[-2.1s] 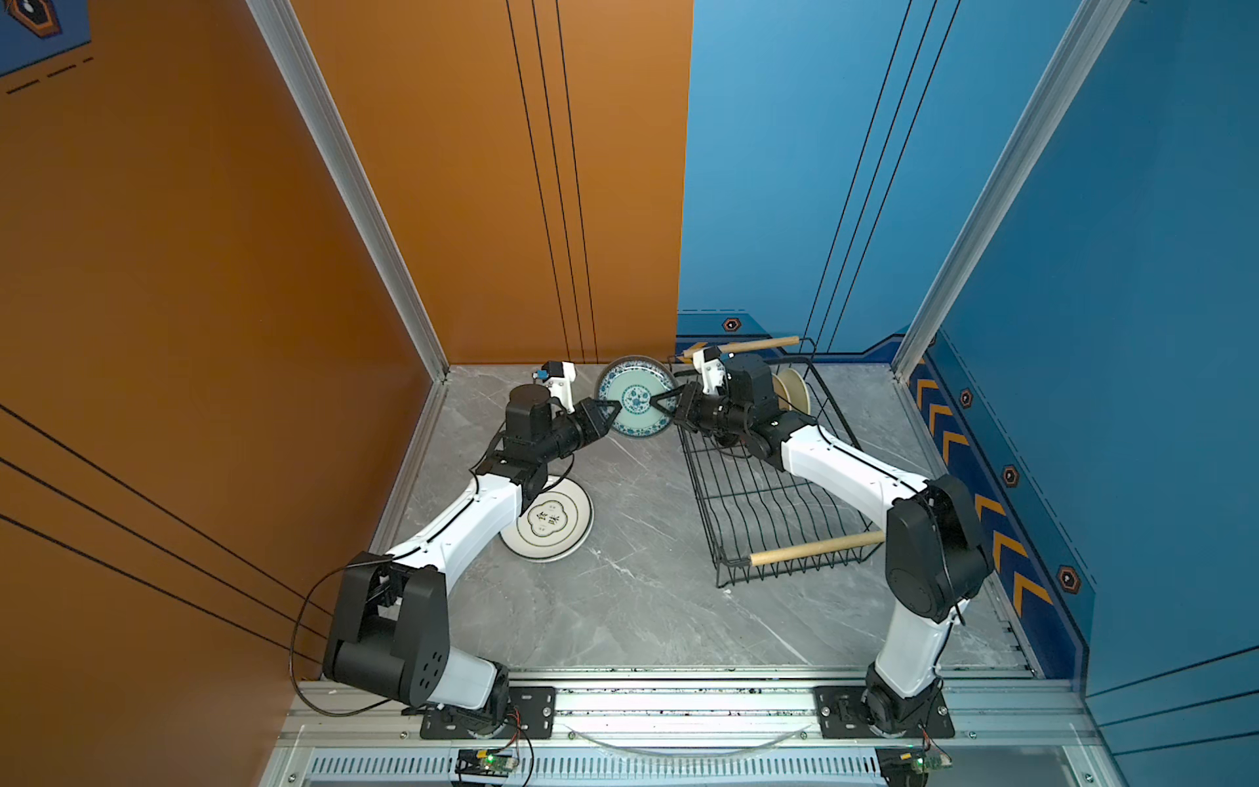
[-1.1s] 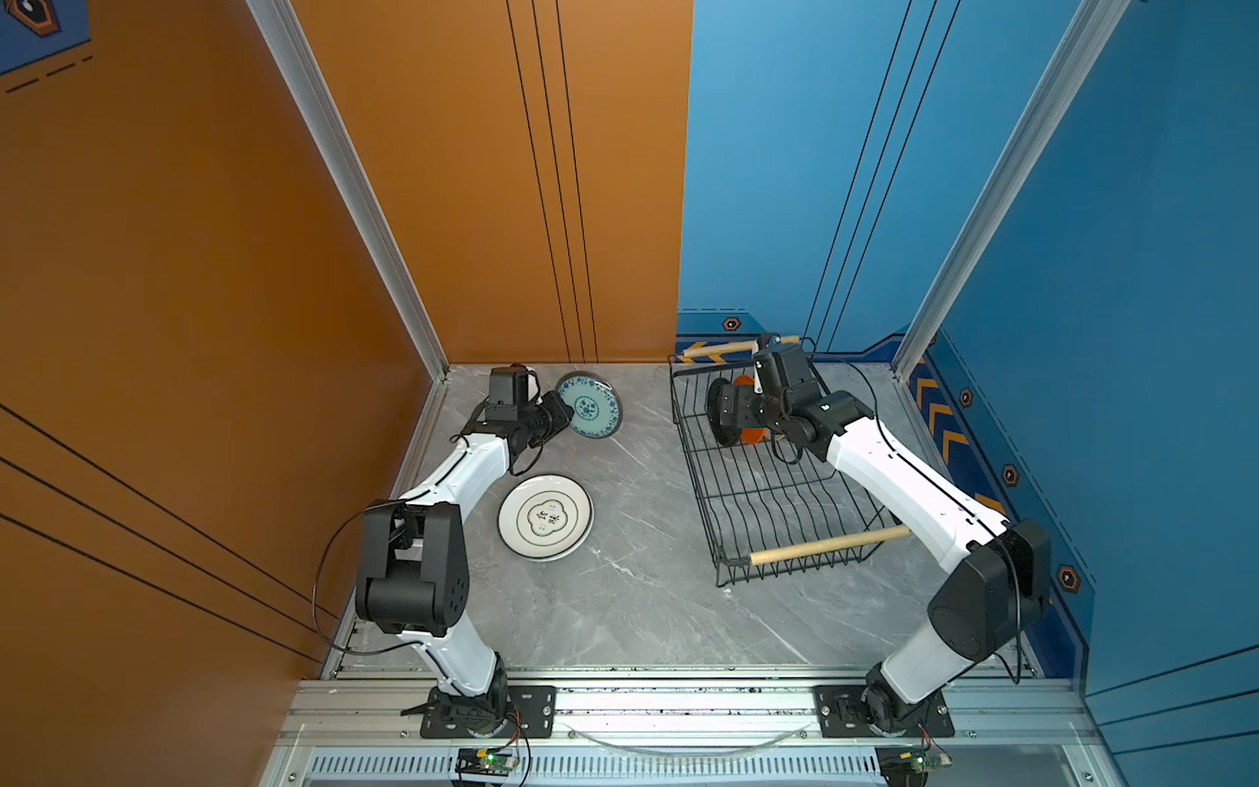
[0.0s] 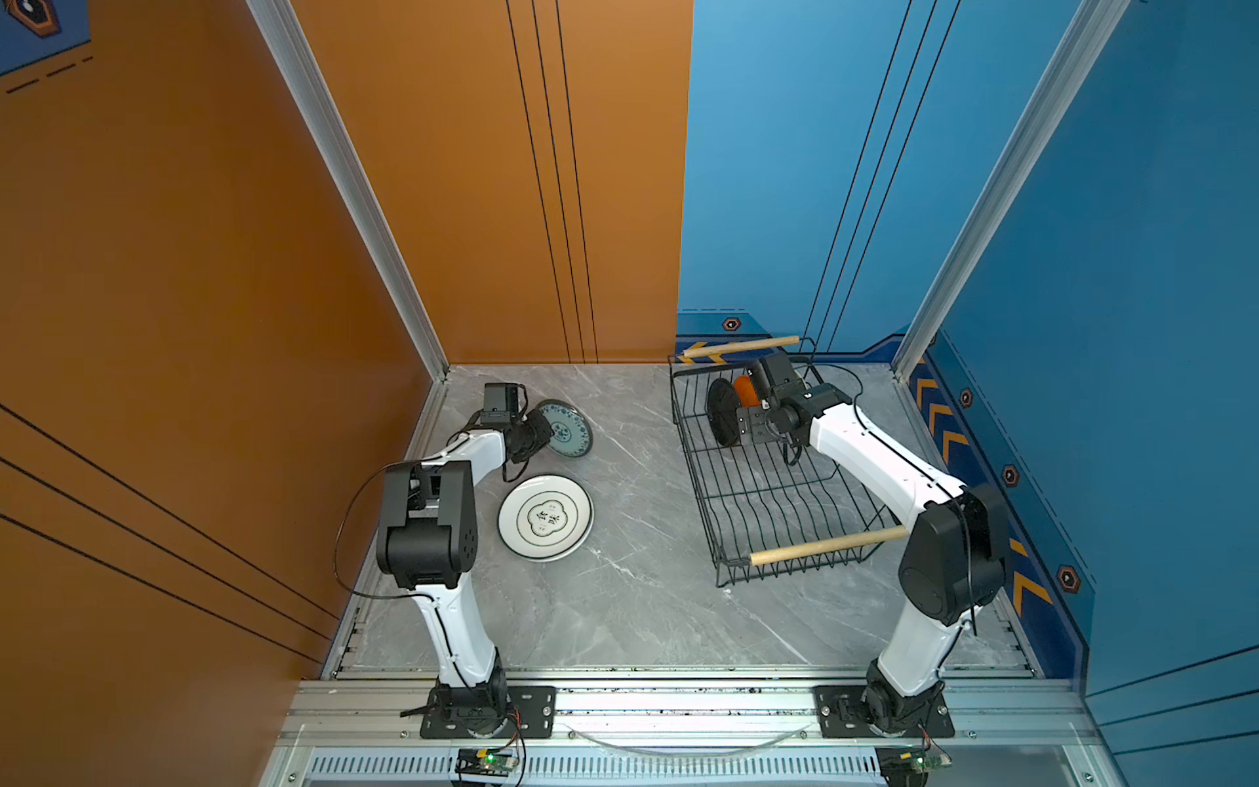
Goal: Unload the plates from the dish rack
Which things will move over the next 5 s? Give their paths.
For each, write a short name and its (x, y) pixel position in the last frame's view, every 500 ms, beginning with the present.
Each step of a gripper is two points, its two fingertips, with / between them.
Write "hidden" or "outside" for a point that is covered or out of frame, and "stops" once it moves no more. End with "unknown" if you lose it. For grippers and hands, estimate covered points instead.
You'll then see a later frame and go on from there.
robot's left gripper: (546, 435)/(549, 433) (542, 442)/(549, 436) (536, 449)/(550, 437) (525, 456)/(544, 439) (508, 460)/(531, 441) (515, 474)/(542, 455) (514, 488)/(545, 467) (510, 491)/(547, 467) (510, 494)/(547, 469) (511, 502)/(550, 476) (548, 485)/(590, 471)
robot's right gripper: (751, 427)/(800, 420) (743, 426)/(791, 418) (731, 415)/(778, 407) (723, 417)/(765, 409) (719, 416)/(751, 409) (719, 410)/(742, 406) (720, 413)/(735, 410) (723, 412)/(732, 411) (732, 412)/(736, 412) (734, 407)/(739, 406) (751, 391)/(756, 390)

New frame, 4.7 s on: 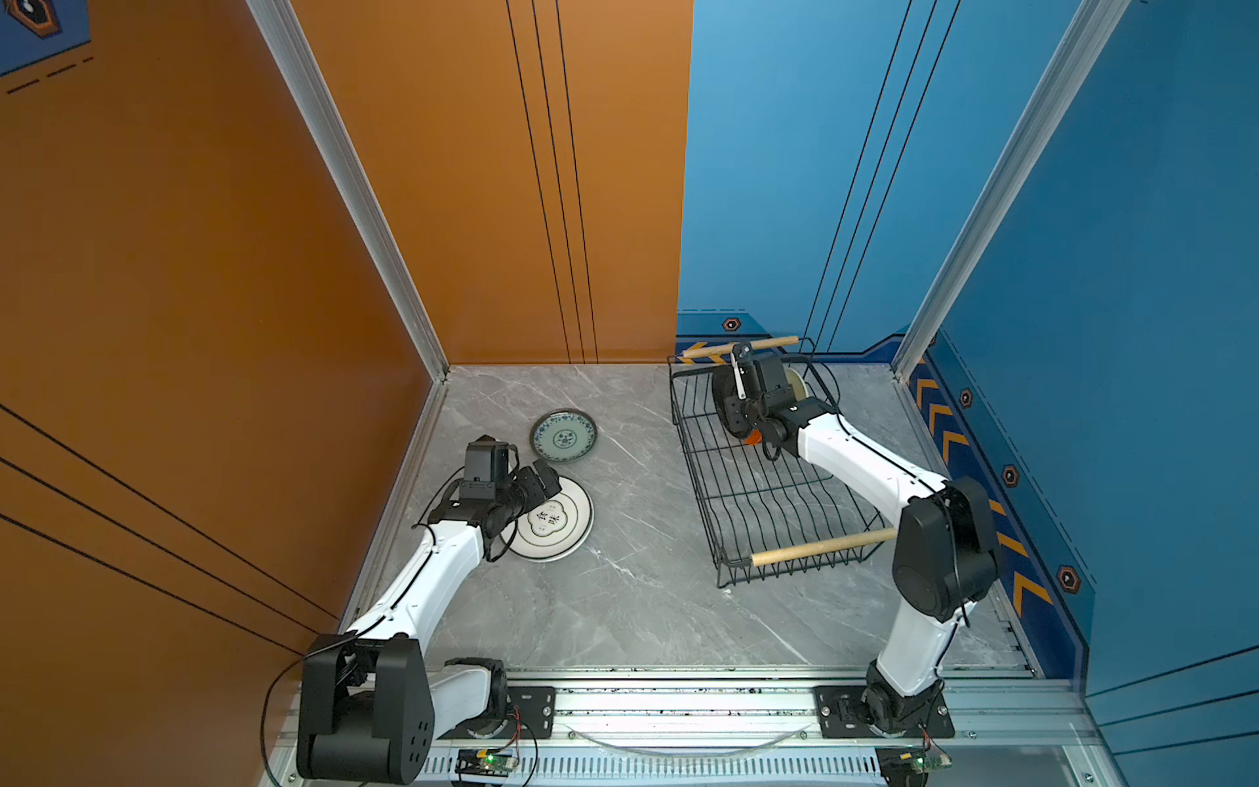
black plate: (730, 401) (715, 399) (700, 397) (675, 410) (651, 420) (641, 420) (634, 424) (624, 430) (596, 427) (566, 432) (551, 430)
robot's left gripper: (519, 500)/(557, 475) (552, 471)/(594, 459) (586, 451)/(623, 439) (603, 438)/(636, 425) (612, 435)/(632, 425) (618, 431)/(625, 427) (617, 428)/(619, 427) (600, 435)/(602, 433) (574, 434)/(576, 432) (543, 441)/(545, 439) (518, 428)/(520, 426)
robot's right gripper: (740, 400)/(745, 399) (746, 389)/(751, 389) (716, 389)/(720, 391) (681, 417)/(684, 419) (655, 422)/(657, 425) (643, 423)/(646, 427) (636, 426)/(644, 435) (630, 420)/(647, 434) (653, 418)/(678, 430) (690, 402)/(726, 407) (752, 405)/(807, 397)

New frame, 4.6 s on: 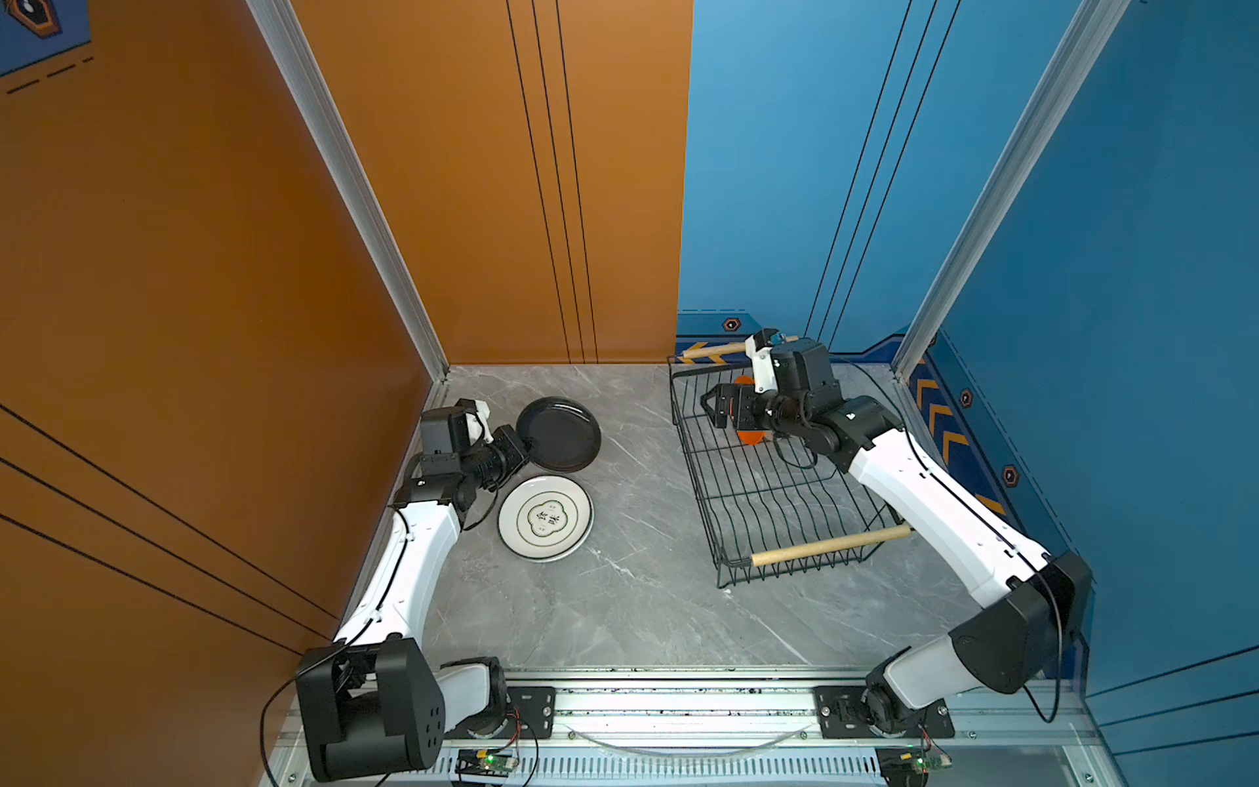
black plate: (559, 435) (548, 428) (537, 422) (535, 424) (538, 427) (543, 428) (548, 430) (554, 431) stops
robot's left gripper: (535, 444)/(537, 442) (513, 425)/(515, 423) (514, 423)/(517, 421) (517, 430)/(519, 428) (519, 432)/(522, 430) (521, 433)/(525, 429) (526, 437)/(534, 431) (532, 435)/(541, 426) (532, 439)/(546, 428) stops
robot's right gripper: (705, 400)/(751, 401) (762, 407)/(818, 399) (771, 424)/(825, 415) (761, 430)/(814, 420) (758, 434)/(810, 424) (753, 437)/(805, 426) (750, 440)/(801, 429) (748, 443)/(799, 431) (747, 446)/(797, 435) stops

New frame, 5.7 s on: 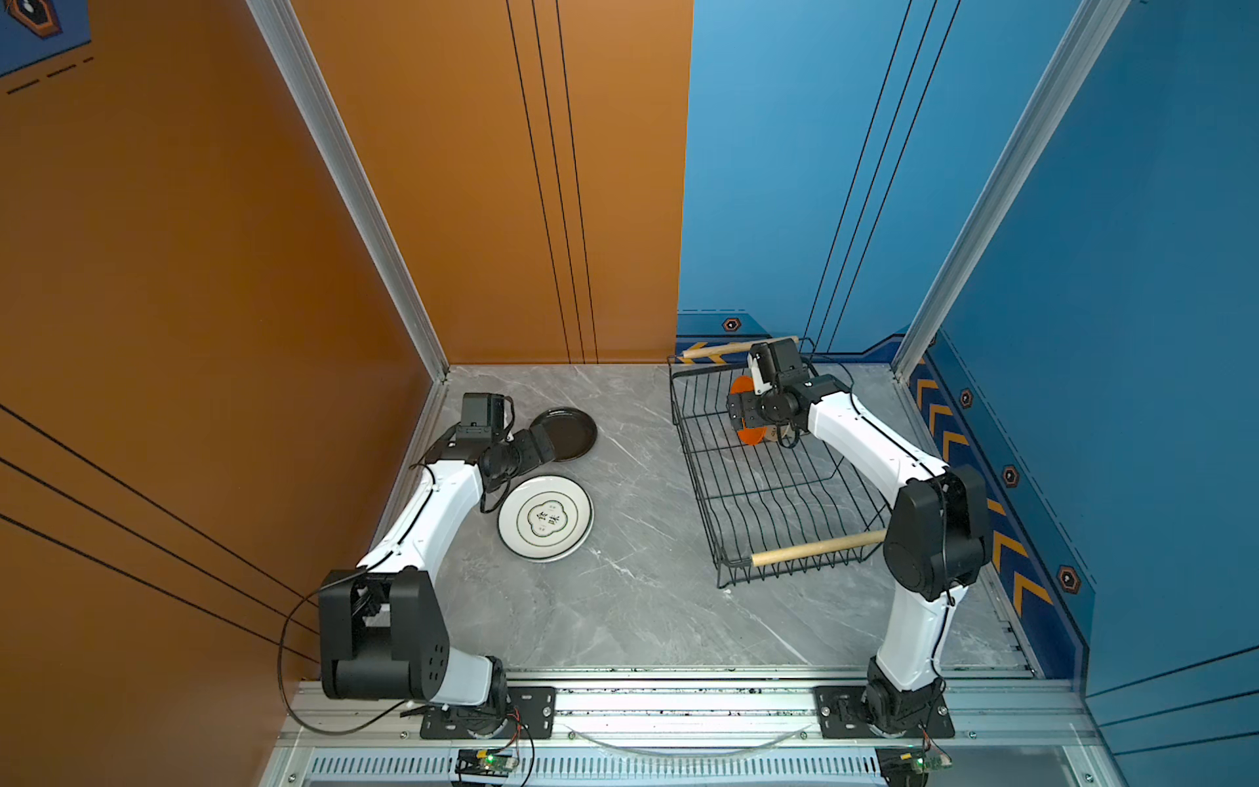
orange plate: (748, 409) (748, 409) (748, 409) (746, 410) (746, 411) (750, 408) (763, 390) (771, 378) (716, 395) (669, 417) (646, 422)
robot's left gripper: (511, 469)/(553, 447) (516, 492)/(559, 470) (522, 492)/(565, 472) (517, 490)/(561, 472) (523, 482)/(568, 465) (537, 470)/(584, 456) (543, 453)/(590, 439) (565, 445)/(611, 433) (575, 441)/(618, 428) (588, 435)/(627, 422) (604, 428)/(629, 418)
robot's right gripper: (733, 412)/(777, 405) (739, 410)/(766, 406) (743, 411)/(759, 408) (748, 407)/(755, 406) (755, 409)/(758, 408) (759, 406)/(762, 406) (775, 387)/(779, 386) (780, 383)/(784, 384) (726, 402)/(728, 403) (678, 422)/(680, 423) (654, 426)/(656, 428)

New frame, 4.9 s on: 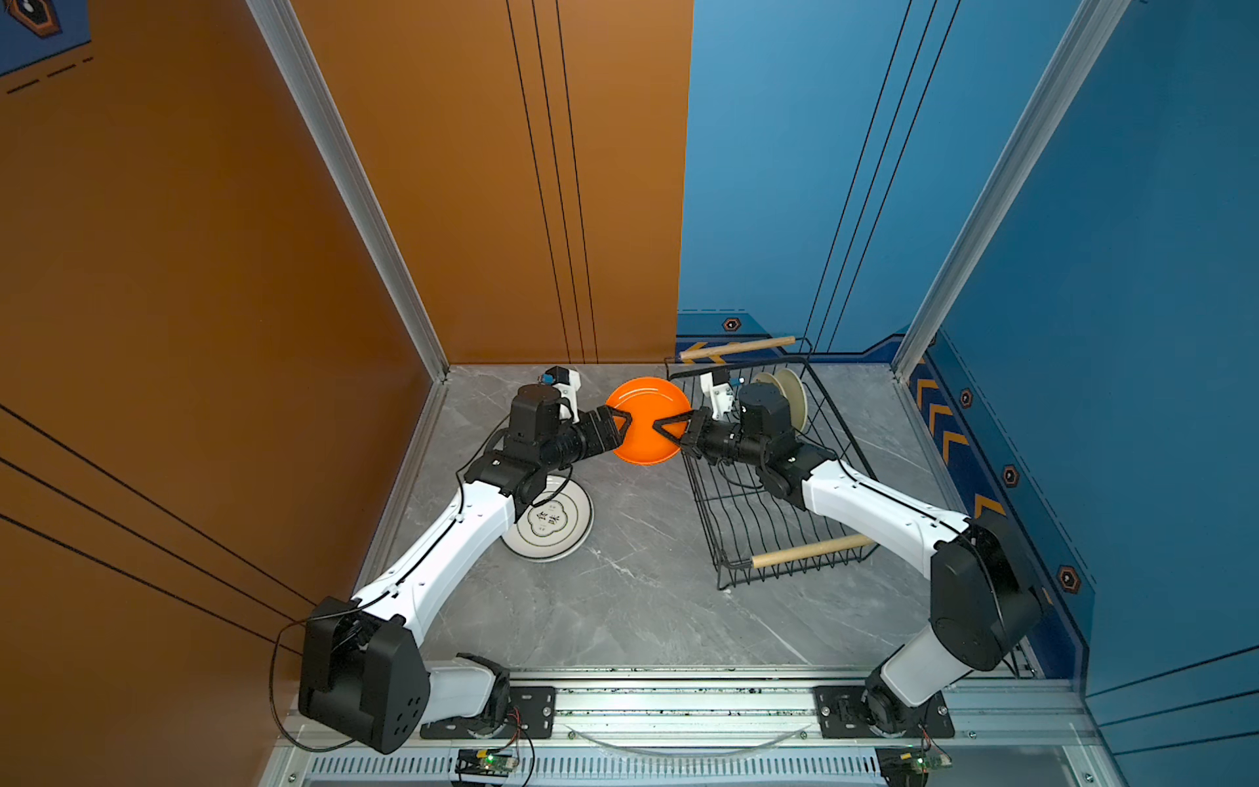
orange plate: (647, 421) (641, 427) (639, 423) (638, 430) (625, 438) (576, 423) (562, 426) stops
robot's left gripper: (600, 428)/(630, 417) (610, 432)/(623, 425) (612, 424)/(616, 422) (611, 425)/(613, 424) (595, 436)/(597, 435) (548, 424)/(550, 423) (527, 433)/(529, 431) (523, 428)/(525, 426) (521, 429)/(523, 428) (523, 433)/(525, 431) (524, 441)/(529, 436)
robot's right gripper: (656, 426)/(658, 428) (646, 426)/(650, 430) (641, 426)/(646, 432) (634, 421)/(646, 434) (644, 413)/(670, 433) (692, 401)/(738, 404) (752, 409)/(806, 401) (767, 429)/(821, 419) (762, 429)/(816, 418) (758, 432)/(812, 421) (749, 445)/(800, 432)

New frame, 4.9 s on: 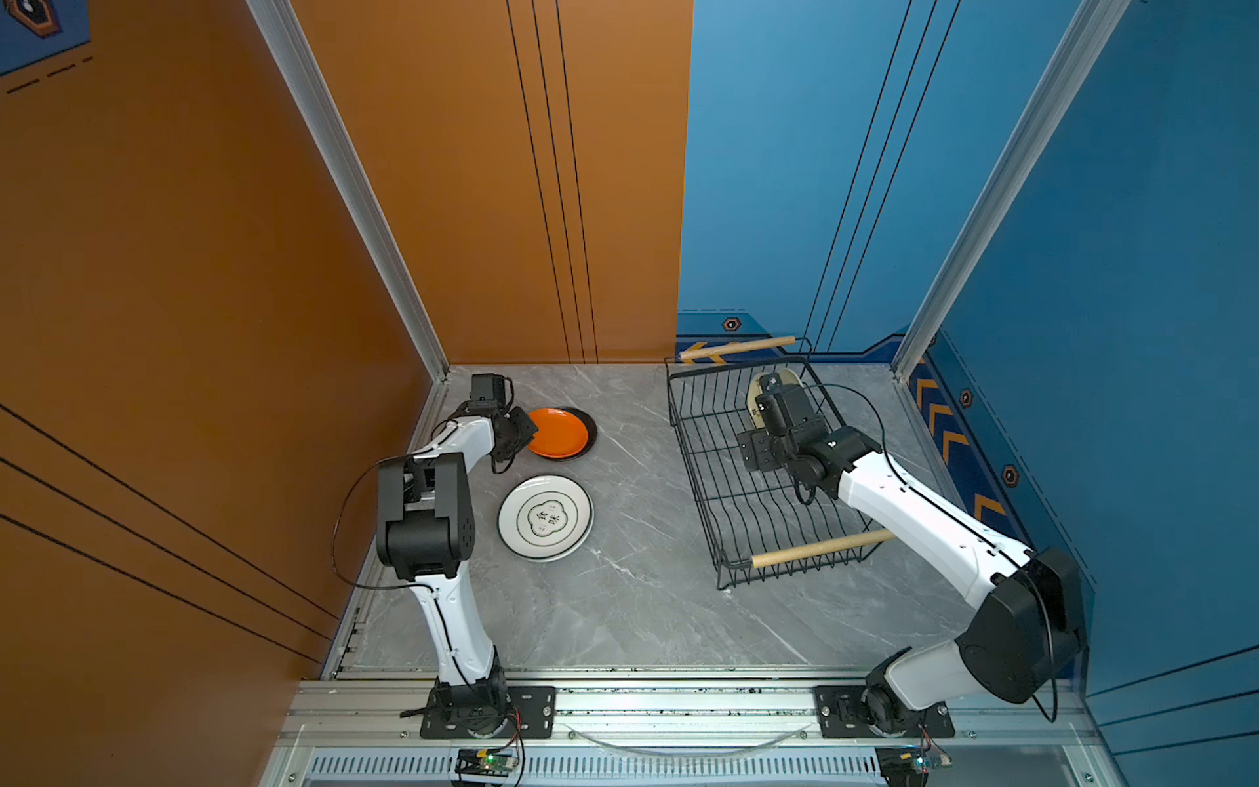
robot's left gripper: (524, 439)/(528, 435) (526, 440)/(532, 435) (529, 442)/(546, 427) (514, 445)/(541, 426) (481, 462)/(523, 435) (470, 500)/(515, 473) (476, 504)/(521, 477) (490, 499)/(535, 474) (515, 493)/(559, 472) (532, 490)/(577, 471) (545, 480)/(589, 464)
robot's right gripper: (750, 443)/(802, 431) (750, 448)/(801, 435) (752, 450)/(803, 438) (758, 447)/(808, 438) (753, 424)/(802, 417) (748, 417)/(796, 410) (758, 407)/(797, 402) (763, 405)/(789, 400) (773, 400)/(788, 398) stops

